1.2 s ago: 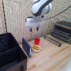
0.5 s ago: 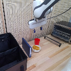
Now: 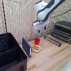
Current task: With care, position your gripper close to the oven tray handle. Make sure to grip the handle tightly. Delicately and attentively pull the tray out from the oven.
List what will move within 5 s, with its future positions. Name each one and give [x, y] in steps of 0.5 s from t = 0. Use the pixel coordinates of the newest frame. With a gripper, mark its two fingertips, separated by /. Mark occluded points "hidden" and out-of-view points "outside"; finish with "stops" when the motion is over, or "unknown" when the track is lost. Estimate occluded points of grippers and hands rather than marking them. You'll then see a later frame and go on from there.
gripper: [45, 29]/[40, 32] [47, 28]/[42, 31] [50, 27]/[45, 31] [53, 26]/[49, 31] [56, 27]/[52, 31] [58, 29]/[54, 33] [60, 30]/[56, 34] [63, 31]/[59, 35] [62, 32]/[58, 36] [62, 32]/[60, 35] [61, 33]/[61, 33]

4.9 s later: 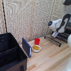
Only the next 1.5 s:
dark metal oven tray: [65, 33] [64, 33] [63, 34] [61, 35]
gripper: [61, 33]/[61, 33] [61, 33]/[61, 33] [57, 35]/[57, 35] [55, 35]/[55, 36]

